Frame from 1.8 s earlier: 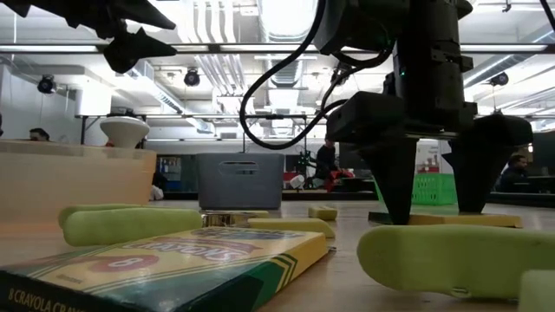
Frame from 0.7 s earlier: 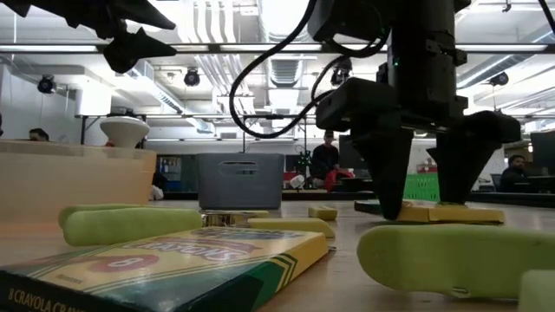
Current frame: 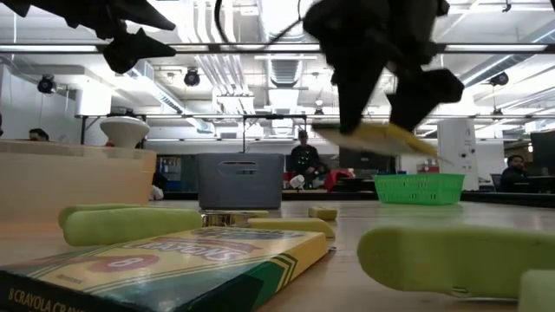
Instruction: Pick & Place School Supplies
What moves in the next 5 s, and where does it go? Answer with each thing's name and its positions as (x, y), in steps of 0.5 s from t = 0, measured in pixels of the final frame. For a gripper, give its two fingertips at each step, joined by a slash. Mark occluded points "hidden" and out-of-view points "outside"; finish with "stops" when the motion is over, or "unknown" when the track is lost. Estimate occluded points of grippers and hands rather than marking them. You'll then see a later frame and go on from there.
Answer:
yellow Crayola crayon box: (377, 140) (357, 65) (357, 59) (356, 59) (356, 59) (356, 59) (350, 55) (328, 46) (315, 47) (313, 54) (311, 53)
robot's left gripper: (175, 54)/(174, 30) (175, 54)/(174, 30) (175, 54)/(174, 30) (175, 54)/(174, 31) (177, 53)/(176, 31) (180, 53)/(190, 19) (206, 68)/(220, 37) (231, 67)/(246, 34) (261, 58)/(277, 24) (283, 49)/(301, 11) (284, 66)/(304, 28)
robot's right gripper: (346, 129)/(386, 148) (343, 48)/(359, 85) (352, 45)/(353, 79) (352, 44)/(353, 79) (352, 44)/(352, 79) (351, 44)/(352, 79) (347, 41)/(349, 77) (324, 31)/(326, 67) (309, 35)/(315, 66) (308, 44)/(314, 73) (307, 44)/(314, 72)

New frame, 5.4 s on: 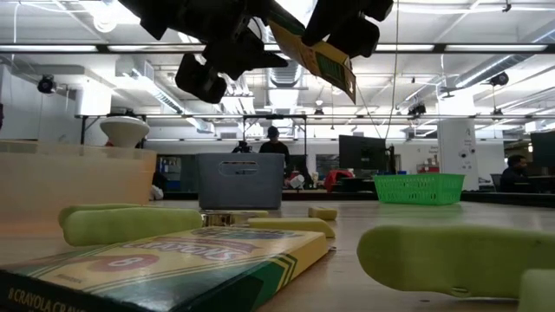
robot's left gripper: (286, 62)/(302, 32) (291, 53)/(297, 42) stops
robot's right gripper: (307, 44)/(314, 72) (307, 44)/(314, 73) (308, 44)/(315, 73) (308, 43)/(315, 73) (306, 42)/(315, 73) (306, 41)/(314, 72) (303, 38)/(312, 71) (303, 38)/(312, 71) (310, 45)/(318, 75) (324, 50)/(328, 81) (344, 54)/(345, 87)

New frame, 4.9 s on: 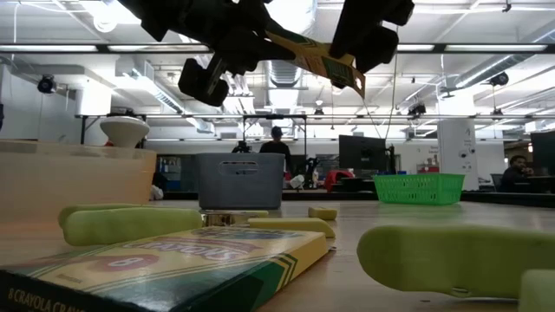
yellow Crayola crayon box: (313, 56) (312, 54) (309, 56) (264, 63) (186, 70) (105, 79) (43, 111) (36, 116) (43, 116) stops
robot's left gripper: (292, 50)/(295, 45) (290, 51)/(293, 46) (291, 52)/(293, 47) (254, 63)/(256, 58) (172, 46)/(174, 42) (98, 60)/(101, 57) (41, 93)/(46, 91) (37, 97)/(42, 95) (47, 100)/(54, 97) stops
robot's right gripper: (341, 59)/(343, 88) (345, 13)/(344, 57) outside/(346, 38) outside outside outside/(359, 18) stops

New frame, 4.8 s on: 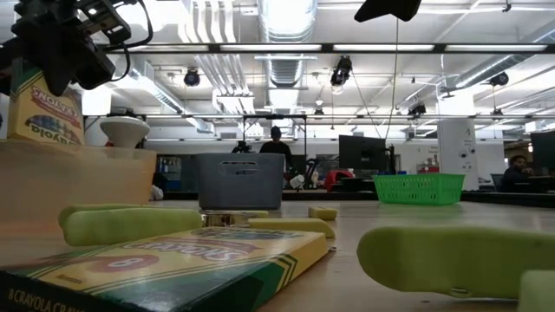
yellow Crayola crayon box: (46, 114) (49, 114) (59, 119) (69, 123) (75, 125) (79, 126) (82, 127) hidden hidden hidden hidden
robot's left gripper: (45, 99)/(53, 95) (47, 99)/(55, 95) (61, 107)/(71, 105) (66, 112)/(76, 110) (79, 110)/(88, 108) (76, 113)/(85, 111) (72, 114)/(84, 112) (74, 113)/(95, 108) (98, 107)/(118, 97) (161, 85)/(169, 70) (173, 70)/(178, 53)

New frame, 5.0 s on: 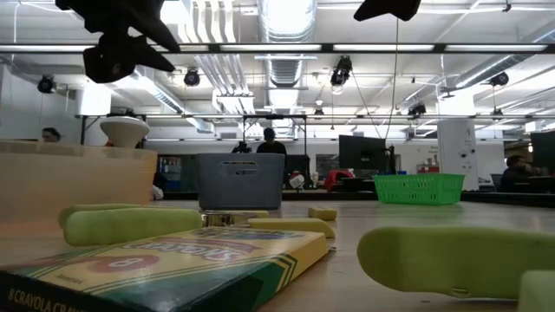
yellow Crayola crayon box: (173, 269) (173, 269) (173, 269) (173, 269) (173, 269) (171, 269) (163, 269) (156, 269) (100, 258) (33, 245) (18, 242)
green-handled can opener: (149, 224) (149, 224) (149, 224) (149, 224) (149, 224) (149, 224) (149, 224) (149, 224) (135, 224) (117, 224) (114, 224)
translucent orange plastic bin: (70, 188) (70, 188) (70, 188) (70, 188) (70, 188) (70, 188) (70, 188) (70, 188) (72, 179) (74, 167) (79, 163)
robot's left gripper: (173, 70)/(178, 53) (191, 70)/(191, 54) (189, 65)/(199, 42) (226, 14)/outside (252, 76)/(233, 57) (233, 133)/(207, 115) (232, 197)/(202, 196) (208, 241)/(176, 245) outside outside outside

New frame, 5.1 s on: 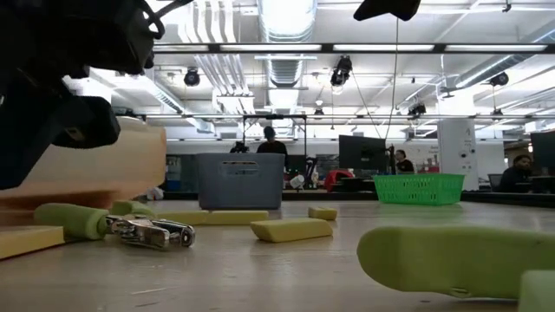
translucent orange plastic bin: (80, 162) (82, 186) stops
robot's left gripper: outside (33, 158)/outside (23, 49)/(51, 17) outside outside outside outside outside outside outside outside

